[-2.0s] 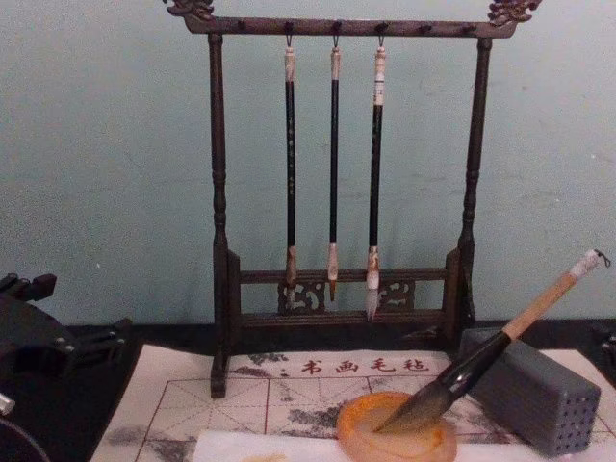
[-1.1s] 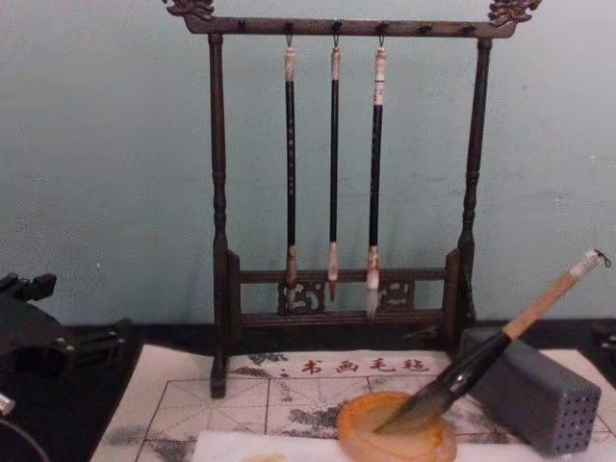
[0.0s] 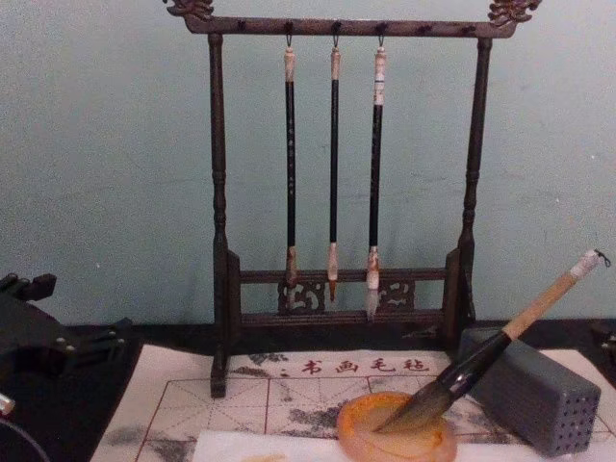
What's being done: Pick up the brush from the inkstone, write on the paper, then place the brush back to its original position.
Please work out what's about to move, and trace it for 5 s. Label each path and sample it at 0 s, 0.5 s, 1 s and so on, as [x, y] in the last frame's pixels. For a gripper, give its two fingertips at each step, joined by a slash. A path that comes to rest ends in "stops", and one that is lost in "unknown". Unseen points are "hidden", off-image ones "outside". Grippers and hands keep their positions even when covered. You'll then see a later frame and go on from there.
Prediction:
robot's right gripper: [598, 328]/outside [598, 328]/outside [599, 325]/outside [580, 313]/outside [570, 296]/outside [566, 288]/[614, 338] [564, 288]/[611, 340] [564, 288]/[611, 340] [547, 282]/[593, 335] [528, 270]/[572, 323] [520, 259]/[563, 312]

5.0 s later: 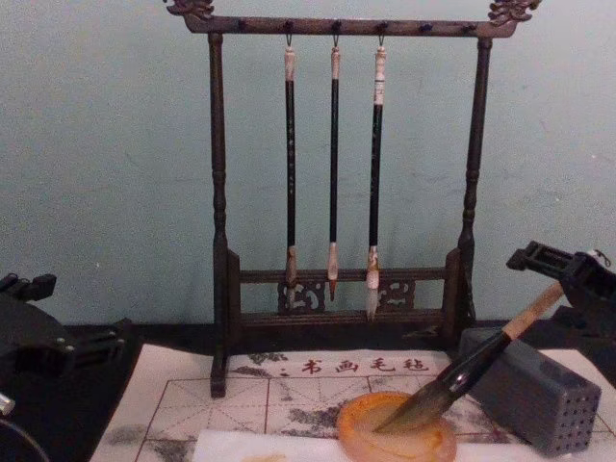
large calligraphy brush with wooden handle: [480, 353] [480, 353] [480, 353] [480, 353] [481, 352] [485, 336] [489, 316] [494, 295] [495, 282] [506, 274] [548, 295]
robot's right gripper: [520, 259]/[563, 312] [513, 267]/[557, 319] [512, 271]/[558, 322] [514, 272]/[554, 318] [524, 284]/[544, 307] [531, 291]/[541, 301] [532, 269]/[541, 279] [529, 221]/[540, 229] [524, 200]/[536, 206] [531, 190]/[544, 195] [575, 192]/[587, 195]

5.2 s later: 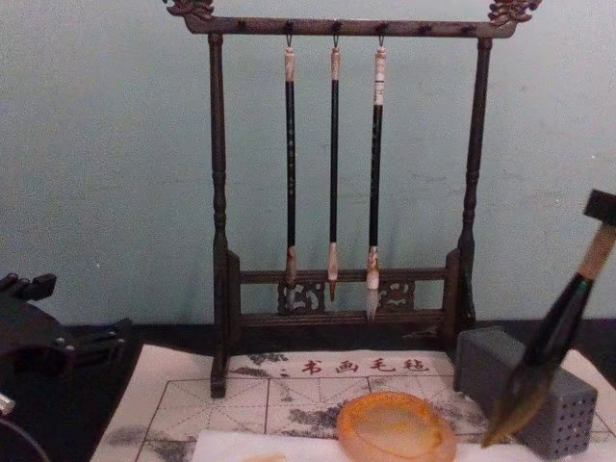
large calligraphy brush with wooden handle: [568, 306] [585, 320] [602, 334] [614, 343] [614, 336] [614, 338] hidden hidden hidden hidden [549, 268]
robot's right gripper: [596, 199]/[608, 202] outside outside outside outside outside outside outside outside outside outside

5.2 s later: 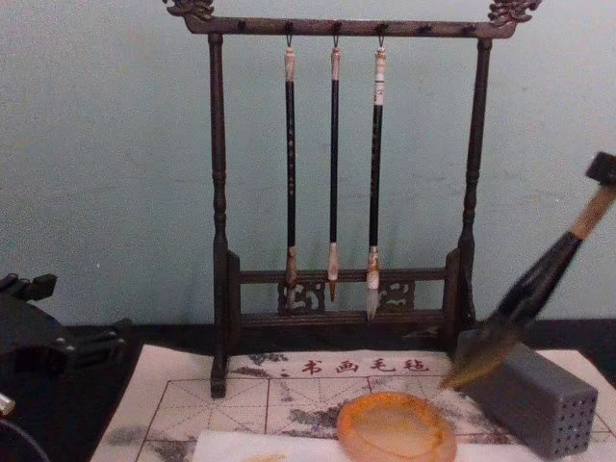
large calligraphy brush with wooden handle: [549, 268] [500, 275] [473, 296] [473, 317] [474, 326] [475, 335] [476, 342] stops
robot's right gripper: [603, 163]/[614, 171] [548, 198]/[557, 210] [522, 234]/[530, 246] [523, 256]/[531, 268] [525, 274]/[534, 286] [526, 281]/[535, 293] [525, 280]/[535, 293] [514, 267]/[543, 304] [508, 258]/[551, 314] [511, 257]/[554, 313] [534, 255]/[579, 312]

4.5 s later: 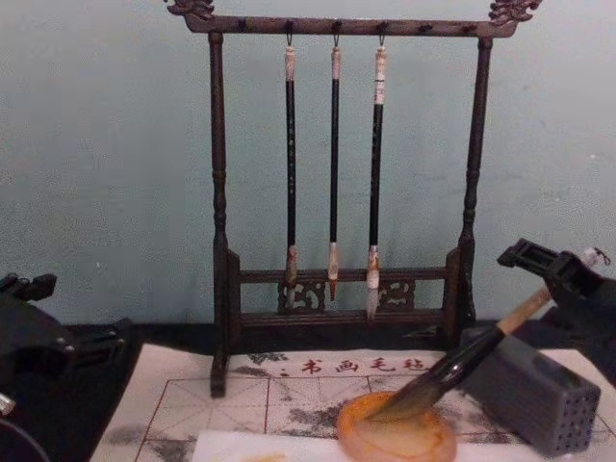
robot's right gripper: [511, 257]/[554, 313] [534, 255]/[579, 312] [540, 281]/[598, 319] [527, 334]/[597, 331] [525, 374]/[598, 350] [522, 402]/[595, 370] stops

